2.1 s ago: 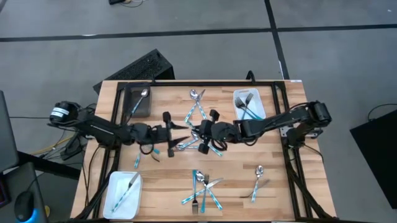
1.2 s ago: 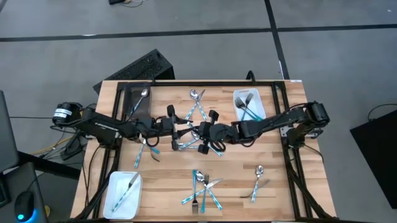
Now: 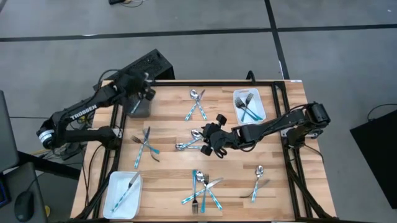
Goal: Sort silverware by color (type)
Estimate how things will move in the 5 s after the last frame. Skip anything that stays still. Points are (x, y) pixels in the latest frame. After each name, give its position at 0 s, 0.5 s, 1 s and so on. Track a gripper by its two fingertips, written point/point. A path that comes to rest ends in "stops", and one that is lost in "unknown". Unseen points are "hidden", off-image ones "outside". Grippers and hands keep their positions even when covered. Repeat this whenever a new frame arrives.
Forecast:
spoon with blue patterned handle: (148, 84) (143, 97) (142, 100) stops
robot's left gripper: (144, 81)/(145, 81) (140, 92)/(141, 92) (140, 91)/(145, 94) (148, 84)/(153, 89) (159, 109)/(161, 115) (160, 102)/(164, 108) (161, 102)/(165, 108) (163, 105)/(166, 111) (159, 98)/(163, 104) (158, 98)/(162, 104) (165, 107)/(168, 112)
robot's right gripper: (199, 133)/(202, 128) (199, 132)/(202, 128) (200, 133)/(202, 128) (199, 129)/(201, 125) (200, 130)/(203, 126) (199, 107)/(202, 103) (199, 106)/(201, 102) (198, 120)/(200, 116) (198, 126)/(200, 122) (201, 139)/(202, 135) (228, 167)/(228, 162)

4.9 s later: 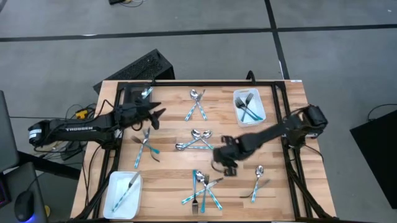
spoon with blue patterned handle: (257, 183) (257, 183) (257, 183) (257, 183) (256, 180) hidden hidden (237, 140) stops
dark fork with teal handle: (256, 190) (256, 190) hidden hidden hidden (198, 141) (195, 136) (189, 129) (186, 126) (185, 128) (190, 126)
robot's left gripper: (161, 103)/(165, 108) (167, 117)/(166, 124) (168, 120)/(168, 127) (168, 121)/(169, 128) (168, 121)/(169, 128) (170, 123)/(172, 130) (171, 133)/(171, 141) (169, 130)/(171, 138) (173, 129)/(175, 137) (180, 127)/(182, 134) (185, 129)/(185, 136)
robot's right gripper: (221, 162)/(221, 157) (244, 187)/(244, 182) (245, 200)/(245, 194) (248, 200)/(248, 195) (246, 193)/(246, 193) (211, 153)/(211, 153) (184, 123)/(184, 123) (186, 127)/(186, 126) (185, 123)/(185, 123) (185, 126)/(185, 126) (185, 128)/(185, 127)

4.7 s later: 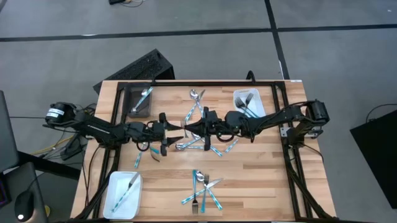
dark fork with teal handle: (185, 129) (193, 125) (195, 127) (196, 127) (209, 118) (231, 103) (243, 107) (246, 107) stops
robot's left gripper: (183, 128)/(184, 136) (186, 128)/(186, 136) (188, 127)/(188, 135) (191, 127)/(191, 136) (195, 129)/(195, 136) (195, 128)/(195, 134) (195, 128)/(195, 134) (194, 127)/(195, 133) (189, 125)/(190, 131) (166, 120)/(169, 125) (165, 121)/(167, 126)
robot's right gripper: (185, 127)/(185, 127) (188, 126)/(188, 126) (199, 122)/(199, 122) (199, 124)/(199, 123) (201, 125)/(201, 125) (230, 103)/(230, 103) (246, 101)/(247, 100) (236, 107)/(241, 103) (214, 133)/(216, 128) (204, 142)/(206, 137) (204, 147)/(207, 142)

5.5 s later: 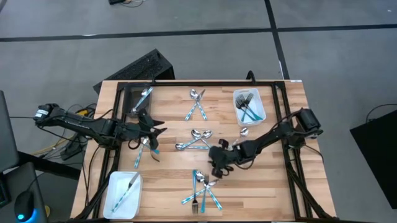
knife with blue patterned handle: (202, 191) (202, 191) (202, 191) (202, 191) (202, 191) (203, 191) (205, 188) (210, 179) (209, 179) (210, 178) (211, 173)
spoon with blue patterned handle: (208, 190) (208, 190) (208, 190) (208, 190) (208, 190) (209, 190) (211, 189) (217, 179) (219, 177) (219, 177) (222, 174)
dark fork with teal handle: (195, 192) (195, 192) (195, 192) (195, 192) (195, 192) (195, 192) (196, 190) (203, 177) (204, 177) (205, 176) (206, 171)
dark fork with teal handle: (205, 193) (205, 193) (205, 193) (205, 193) (205, 193) (205, 193) (206, 193) (212, 182) hidden (214, 180) (217, 177)
robot's left gripper: (165, 122)/(167, 127) (165, 122)/(167, 127) (165, 123)/(167, 128) (165, 127)/(167, 132) (163, 129)/(164, 135) (162, 130)/(164, 135) (163, 127)/(164, 132) stops
robot's right gripper: (208, 162)/(209, 157) (209, 173)/(209, 167) (211, 190)/(210, 184) (203, 181)/(202, 175) (203, 194)/(201, 189) (201, 197)/(200, 191) (203, 190)/(203, 189) (205, 177)/(205, 177) (210, 181)/(210, 176) (209, 182)/(209, 177) (214, 176)/(214, 175)

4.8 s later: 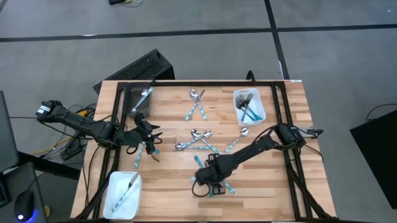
knife with blue patterned handle: (213, 176) (209, 168) (208, 168) hidden hidden (208, 168) (208, 168) (208, 168) (208, 168) (208, 164) (201, 160)
spoon with blue patterned handle: (220, 176) (224, 172) (227, 170) (227, 170) (227, 170) (227, 170) (227, 170) (227, 170) (227, 170) (231, 167) (238, 173)
dark fork with teal handle: (207, 175) (205, 166) (205, 166) (205, 166) (205, 166) (205, 166) (205, 166) (205, 166) (205, 166) (208, 162) (205, 155)
dark fork with teal handle: (215, 179) (220, 175) hidden (221, 170) (221, 170) (221, 170) (221, 170) (221, 170) (221, 170) (226, 168) (231, 173)
robot's right gripper: (217, 175)/(217, 175) (213, 167)/(213, 167) (204, 173)/(204, 171) (194, 172)/(194, 165) (194, 173)/(193, 167) (195, 172)/(195, 166) (198, 170)/(198, 165) (200, 168)/(200, 167) (199, 169)/(199, 167) (198, 164)/(198, 162) (191, 158)/(191, 156)

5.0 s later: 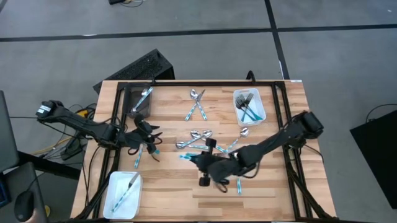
knife with blue patterned handle: (201, 160) (202, 144) (194, 134) (180, 132) (165, 129) (151, 154) (138, 186) (130, 195) stops
robot's left gripper: (160, 127)/(162, 132) (168, 134)/(169, 141) (185, 128)/(187, 139) (196, 133)/(196, 139) (174, 128)/(174, 128) (143, 165)/(143, 165) (130, 180)/(132, 184) (134, 162)/(138, 168) (147, 145)/(151, 152) (150, 119)/(155, 124) (162, 114)/(166, 120)
robot's right gripper: (191, 158)/(191, 156) (192, 139)/(193, 137) (189, 132)/(190, 130) (189, 137)/(190, 135) (189, 138)/(191, 131) (190, 141)/(193, 133) (192, 148)/(195, 140) (194, 149)/(197, 141) (198, 147)/(201, 140) (200, 117)/(205, 112) (201, 106)/(205, 102)

